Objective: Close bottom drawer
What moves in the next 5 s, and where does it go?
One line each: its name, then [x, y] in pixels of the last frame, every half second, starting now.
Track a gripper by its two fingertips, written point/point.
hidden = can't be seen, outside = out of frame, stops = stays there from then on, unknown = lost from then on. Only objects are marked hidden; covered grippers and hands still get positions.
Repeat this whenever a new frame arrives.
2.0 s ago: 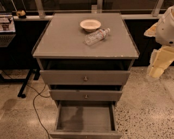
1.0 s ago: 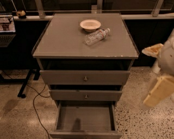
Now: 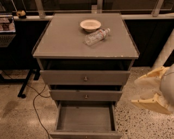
robot gripper: [135, 82]/[130, 100] [133, 88]/[133, 92] [132, 88]/[131, 93] [127, 91]/[127, 96] [120, 100]/[119, 104] [115, 107]/[114, 110] [109, 114]/[109, 116] [108, 116]/[107, 118] [106, 118]/[106, 120] [105, 121]/[105, 123] [104, 123]/[104, 125]

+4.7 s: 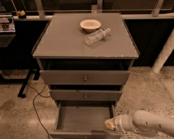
gray wooden drawer with knob: [86, 120] [86, 120] [86, 120] [86, 120] [86, 120] [86, 120] [86, 120] [86, 120] [86, 120] [86, 119] [86, 116]
robot gripper: [105, 122]/[105, 124] [104, 124]/[104, 125] [104, 127]/[104, 128] [105, 130]/[105, 131] [105, 131]/[105, 133] [105, 133]/[105, 134] [106, 134]/[106, 136] [106, 135]/[106, 137] [106, 136]/[106, 137] [105, 135]/[105, 136] [104, 132]/[104, 133]

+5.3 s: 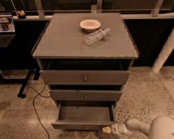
gray wooden drawer with knob: [86, 113] [86, 110] [86, 107] [86, 107] [86, 105] [86, 103] [86, 101] stops
robot gripper: [103, 128]/[103, 130] [101, 124]/[101, 125] [100, 120]/[100, 122] [100, 121]/[100, 122] [99, 118]/[99, 120] [98, 115]/[98, 116] [98, 109]/[98, 111] [98, 109]/[99, 110] [99, 111]/[100, 112] [100, 113]/[101, 115] [102, 116]/[102, 117]

